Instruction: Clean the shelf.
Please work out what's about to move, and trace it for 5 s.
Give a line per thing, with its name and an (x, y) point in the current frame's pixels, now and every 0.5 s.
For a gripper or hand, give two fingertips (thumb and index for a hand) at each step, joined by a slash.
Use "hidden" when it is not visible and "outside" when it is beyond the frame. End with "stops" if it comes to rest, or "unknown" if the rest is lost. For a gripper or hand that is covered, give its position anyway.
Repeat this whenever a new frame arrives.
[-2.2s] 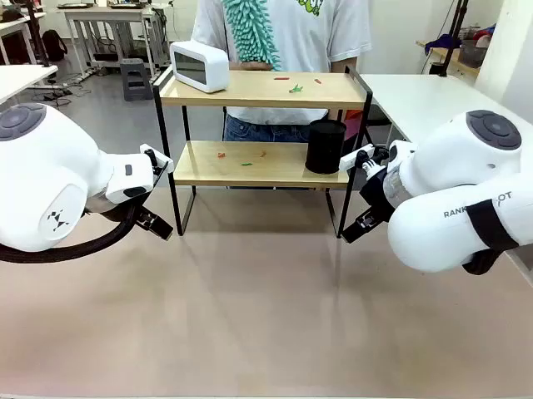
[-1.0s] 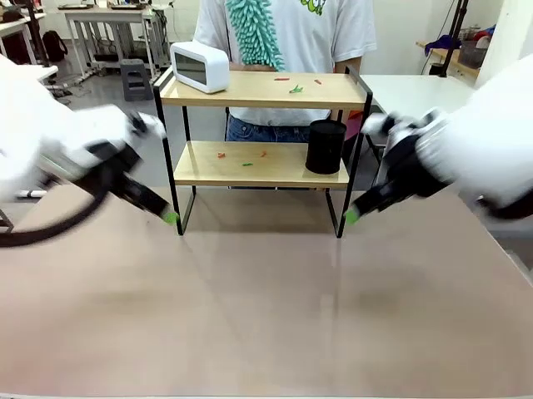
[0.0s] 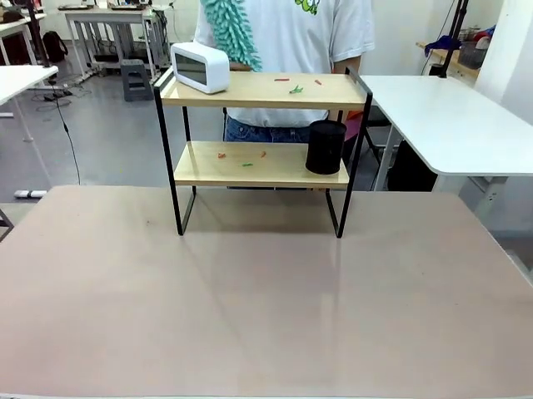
teal microfiber duster: (225, 17) (153, 59) (122, 86) (117, 92) (114, 95) (114, 96) (116, 96) (116, 95) (116, 97) (95, 102) (22, 145)
hand on the left: (238, 64)/(252, 68) (186, 59)/(187, 72) (160, 61)/(159, 77) (157, 64)/(157, 80) (155, 65)/(155, 81) (155, 66)/(155, 82) (155, 66)/(155, 82) (155, 66)/(155, 81) (153, 78)/(154, 94) (154, 132)/(159, 150) (197, 164)/(194, 178)
hand on the right: (320, 175)/(320, 190) (319, 175)/(319, 190) (317, 175)/(317, 189) (316, 175)/(316, 189) (316, 175)/(316, 189) (316, 175)/(316, 189) (316, 175)/(316, 189) (315, 175)/(315, 189) (313, 175)/(313, 189) (309, 174)/(309, 189) (301, 173)/(299, 189)
robot's left gripper: outside outside outside outside (51, 65)/(55, 109) (96, 87)/(96, 130) (96, 94)/(96, 126) (101, 103)/(101, 114) (103, 106)/(103, 112) (78, 107)/(78, 113) outside

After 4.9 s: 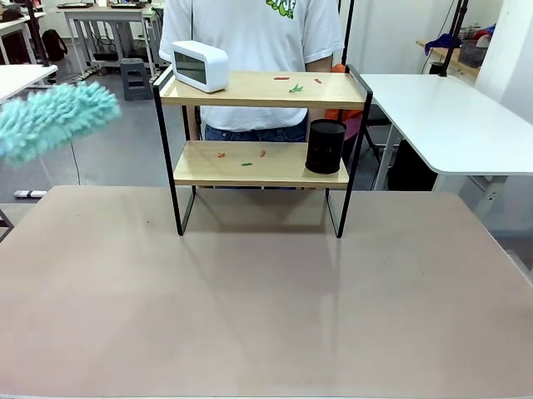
teal microfiber duster: (21, 135) (25, 188) (23, 185) (23, 184) (23, 184) (25, 192) (32, 231) (69, 224) (113, 204) (153, 182) (175, 164)
black cylindrical pen holder: (325, 146) (325, 146) (325, 146) (319, 136) (299, 75) (288, 5) (276, 11) (281, 11) (290, 10) (302, 8) (316, 2)
hand on the left: (198, 161)/(195, 176) (192, 173)/(190, 186) (199, 165)/(197, 183) (224, 174)/(223, 188) (239, 173)/(238, 188) (228, 172)/(228, 188) (221, 172)/(222, 188) (222, 172)/(224, 188) (227, 172)/(228, 188) (232, 172)/(233, 188) (242, 172)/(242, 188)
hand on the right: (301, 173)/(300, 189) (298, 173)/(296, 189) (290, 119)/(300, 152) (302, 136)/(334, 154) (294, 74)/(302, 93) (287, 0)/(293, 3) (274, 3)/(279, 7) (280, 3)/(284, 8) (290, 3)/(295, 8) (301, 3)/(307, 8) (313, 3)/(317, 11)
robot's left gripper: outside outside outside outside outside outside outside (51, 245)/(50, 247) (79, 239)/(77, 241) (117, 223)/(113, 225) (153, 206)/(148, 208)

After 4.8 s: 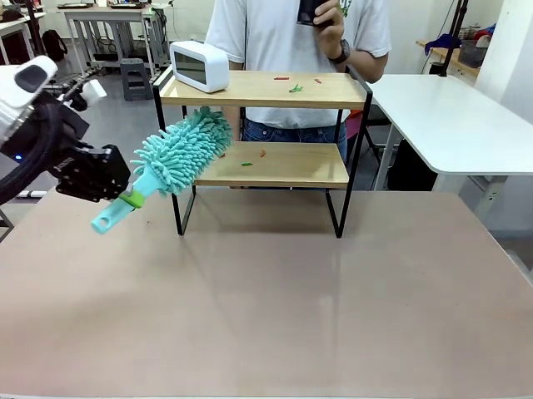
teal microfiber duster: (169, 165) (185, 161) (204, 164) (219, 169) (230, 188) (212, 212) (146, 184) (29, 155) (15, 165) (8, 155) (8, 156)
black cylindrical pen holder: (315, 2) (319, 3) (320, 3) (320, 3) (320, 3) (320, 4) (321, 4) (320, 5) (317, 10) (301, 121) (310, 135)
crumpled orange scrap: (221, 155) hidden hidden hidden hidden (304, 272) (297, 296) stops
small orange scrap: (263, 153) (263, 153) (263, 153) hidden hidden (325, 268) stops
straight green scrap: (247, 164) (247, 164) (247, 164) hidden hidden (321, 255) stops
hand on the left: (240, 172)/(240, 188) (245, 172)/(245, 189) (247, 172)/(246, 189) (247, 172)/(246, 189) (248, 172)/(247, 189) (248, 172)/(247, 189) (248, 172)/(247, 189) (248, 172)/(247, 189) (248, 172)/(247, 189) (247, 172)/(247, 189) (257, 143)/(251, 157)
hand on the right: (311, 3)/(316, 10) (315, 3)/(319, 12) (316, 3)/(320, 12) (316, 3)/(320, 12) (316, 4)/(320, 13) (316, 4)/(320, 15) (316, 4)/(321, 15) (316, 4)/(320, 16) (316, 4)/(323, 7) (305, 109)/(308, 121) (309, 109)/(326, 115)
robot's left gripper: (142, 206)/(138, 208) (168, 198)/(164, 200) (189, 195)/(184, 197) (194, 199)/(190, 201) (212, 215)/(207, 217) (132, 235)/(131, 237) (79, 213)/(80, 216) outside outside outside outside

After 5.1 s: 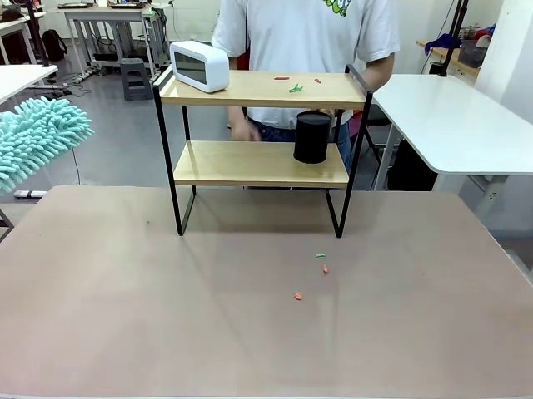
teal microfiber duster: (8, 156) (8, 156) (8, 156) (17, 17) (165, 35) (193, 61) (203, 59) (221, 60) (247, 67) (273, 75) (256, 66)
white digital clock: (199, 67) (201, 67) (242, 3) (255, 10) (254, 16) (255, 12) (268, 9) (277, 8) (283, 8) (288, 8) (292, 8)
twisted green scrap: (296, 88) (296, 88) (296, 88) (296, 88) (296, 88) (296, 88) (296, 88) (301, 91) (309, 95) (317, 100) (314, 131)
thin red scrap: (317, 81) (317, 81) (317, 81) (317, 81) (317, 81) (317, 81) (317, 81) (322, 82) (330, 86) (338, 89) (352, 134)
hand on the left: (259, 137)/(252, 150) (210, 44)/(183, 65) (232, 7)/(252, 2) (246, 8)/(265, 3) (244, 18)/(264, 13) (245, 12)/(265, 7) (257, 8)/(277, 3) (267, 6)/(287, 1) (273, 5)/(293, 1) (278, 4)/(299, 0) (283, 5)/(304, 1)
hand on the right: (310, 109)/(330, 114) (338, 173)/(341, 186) (332, 171)/(333, 186) (317, 173)/(316, 189) (310, 173)/(307, 190) (316, 173)/(315, 189) (327, 173)/(328, 189) (334, 173)/(335, 189) (336, 173)/(338, 189) stops
robot's left gripper: outside outside outside outside (150, 65)/(145, 70) (182, 96)/(177, 101) (186, 91)/(180, 96) (218, 86)/(212, 90) (244, 91)/(238, 95) (266, 99)/(260, 102) (216, 95)/(212, 99)

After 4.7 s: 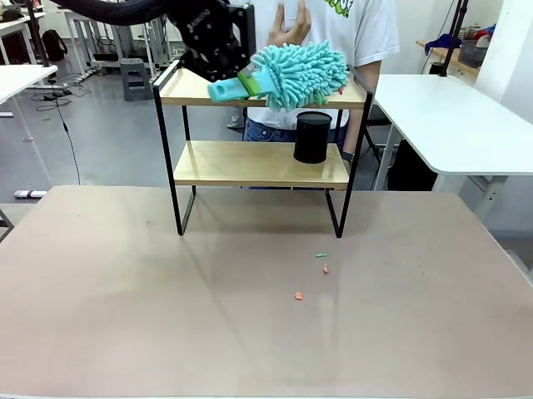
teal microfiber duster: (284, 78) (238, 59) (191, 39) (149, 32) (122, 75) (95, 118) (79, 147) (80, 151) (83, 146) (59, 84) (68, 34)
white digital clock: (291, 7) (294, 8) (297, 9) (299, 9) (299, 9) (298, 10) (286, 10) (245, 32) (210, 64) stops
twisted green scrap: (321, 101) (310, 150) (299, 199) (291, 239) stops
thin red scrap: (341, 90) (359, 163) (377, 236) (391, 295) stops
hand on the left: (281, 4)/(301, 0) (284, 6)/(305, 1) (287, 7)/(309, 2) (290, 8)/(311, 3) (289, 8)/(310, 4) (288, 7)/(310, 4) (273, 4)/(290, 8) (235, 15)/(236, 27) (225, 52)/(212, 61) (246, 114)/(240, 128) (251, 172)/(251, 189)
robot's left gripper: (258, 95)/(252, 98) (178, 100)/(176, 104) (170, 91)/(170, 95) (65, 47)/(64, 54) (22, 120)/(18, 126) (85, 191)/(79, 194) (63, 169)/(58, 173) (65, 174)/(60, 178) (65, 174)/(60, 178) (70, 121)/(65, 126) outside
robot's right gripper: outside outside outside outside outside outside outside outside outside outside (529, 88)/outside

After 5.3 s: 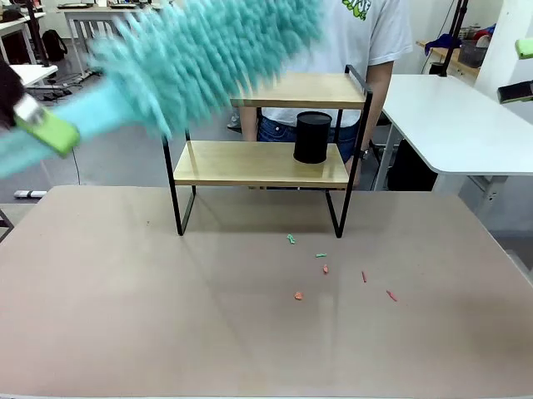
teal microfiber duster: (146, 83) (137, 86) (236, 153) (246, 158) (250, 163) (250, 162) (250, 162) (256, 162) (274, 153) (323, 149) (393, 149)
hand on the left: (257, 173)/(257, 189) (261, 172)/(258, 188) (247, 172)/(246, 188) outside outside outside outside outside (236, 173)/(235, 188) stops
robot's left gripper: (66, 136)/(67, 139) (62, 138)/(62, 141) (153, 193)/(153, 194) (146, 189)/(147, 192) (146, 189)/(149, 192) (142, 188)/(145, 192) (142, 189)/(145, 192) (144, 189)/(146, 193) (140, 156)/(152, 177) (56, 62)/(64, 102) outside/(9, 75)
robot's right gripper: (498, 96)/(518, 47) (495, 94)/(515, 47) (389, 89)/(402, 41) (327, 128)/(344, 76) (369, 160)/(400, 113) (372, 160)/(387, 143) (377, 155)/(382, 149) (379, 154)/(386, 147) (385, 150)/(392, 143) (456, 124)/(465, 115) outside

